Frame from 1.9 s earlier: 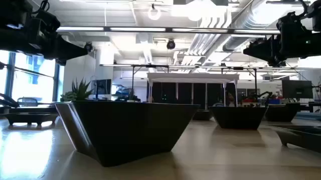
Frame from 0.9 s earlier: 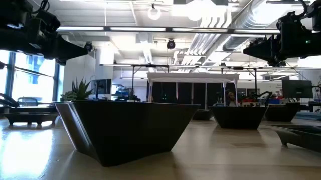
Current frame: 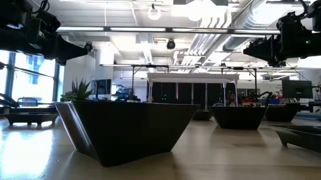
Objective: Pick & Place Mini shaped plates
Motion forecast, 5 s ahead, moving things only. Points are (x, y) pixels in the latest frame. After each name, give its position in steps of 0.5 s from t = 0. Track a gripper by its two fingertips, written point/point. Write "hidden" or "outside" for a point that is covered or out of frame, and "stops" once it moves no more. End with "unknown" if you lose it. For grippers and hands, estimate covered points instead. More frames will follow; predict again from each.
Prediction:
robot's right gripper: (243, 52)/(243, 52) (243, 52)/(243, 52) (243, 52)/(243, 52) (243, 52)/(243, 52) (243, 52)/(243, 52) (243, 51)/(243, 51) (247, 24)/(247, 24) (241, 63)/(242, 63) (269, 82)/(275, 84) (262, 99)/(265, 100) (253, 95)/(255, 96)

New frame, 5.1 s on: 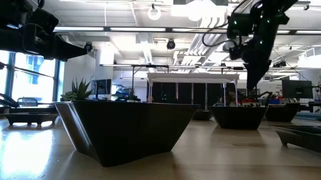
black angular mini bowl: (281, 112) (281, 112) (281, 112) (278, 111) (271, 113) (248, 92) (222, 69) (212, 68) (216, 70) stops
robot's right gripper: (249, 90)/(250, 90) (257, 102)/(255, 102) (261, 109)/(259, 109) (264, 114)/(263, 114) (255, 108)/(255, 108) (238, 85)/(238, 85) (211, 49)/(211, 49) (215, 67)/(215, 67) (217, 67)/(217, 67) (217, 68)/(217, 68) (213, 47)/(213, 47)

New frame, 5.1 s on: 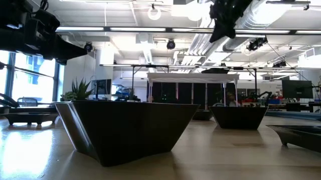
robot's left gripper: (86, 56)/(86, 56) (87, 56)/(87, 56) (89, 61)/(89, 61) (97, 57)/(97, 57) (119, 70)/(119, 69) (128, 99)/(127, 98) (128, 111)/(126, 113) (127, 112)/(126, 113) (127, 112)/(125, 113) (127, 116)/(126, 118) (128, 109)/(128, 110)
robot's right gripper: (209, 42)/(209, 42) (200, 30)/(200, 30) (203, 38)/(203, 40) (198, 48)/(199, 52) (194, 49)/(195, 54) stops

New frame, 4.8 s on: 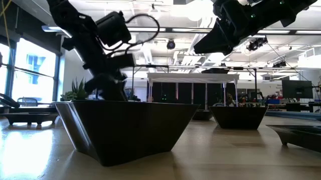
small black mini dish: hidden hidden hidden hidden (147, 60) (156, 55) (162, 68) (162, 72) hidden hidden hidden
robot's left gripper: (129, 110)/(128, 111) (127, 109)/(126, 110) (128, 115)/(126, 118) (127, 118)/(127, 118) (131, 91)/(131, 92) (155, 51)/(155, 51) (163, 71)/(163, 71) (160, 73)/(160, 73) (157, 75)/(158, 76) (156, 77)/(157, 78) (159, 68)/(160, 70)

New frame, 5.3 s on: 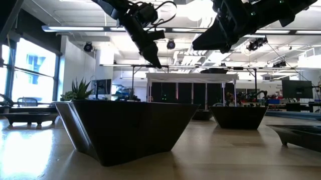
shallow black mini plate: (201, 115) (201, 115) (201, 115) (201, 115) (201, 115) (201, 115) (193, 111) (181, 103) (171, 64) (183, 62) (185, 67)
robot's left gripper: (159, 68)/(160, 69) (159, 50)/(159, 50) (139, 50)/(139, 50) (122, 61)/(122, 61) (121, 64)/(121, 64) stops
robot's right gripper: (193, 44)/(193, 48) (192, 44)/(193, 48) (193, 42)/(193, 43) (198, 75)/(202, 78) (214, 106)/(222, 110) (214, 109)/(218, 112) (210, 115)/(212, 116) (191, 96)/(191, 96) (182, 53)/(182, 53) (193, 59)/(193, 59) (192, 66)/(193, 66)

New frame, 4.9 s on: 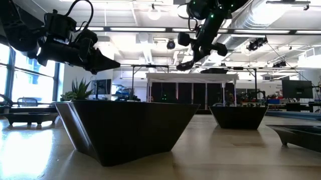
shallow black mini plate: (185, 66) (186, 72) stops
robot's left gripper: (121, 66)/(121, 66) (121, 66)/(121, 66) (121, 66)/(121, 66) (121, 67)/(121, 67) (120, 70)/(120, 70) stops
robot's right gripper: (193, 63)/(194, 63) (193, 68)/(194, 68) (189, 66)/(192, 67) (162, 42)/(162, 42) (154, 35)/(154, 35) (173, 45)/(174, 46) (207, 56)/(211, 61) (208, 59)/(212, 64) (210, 67)/(214, 72) (216, 69)/(219, 75) (219, 78)/(219, 84)

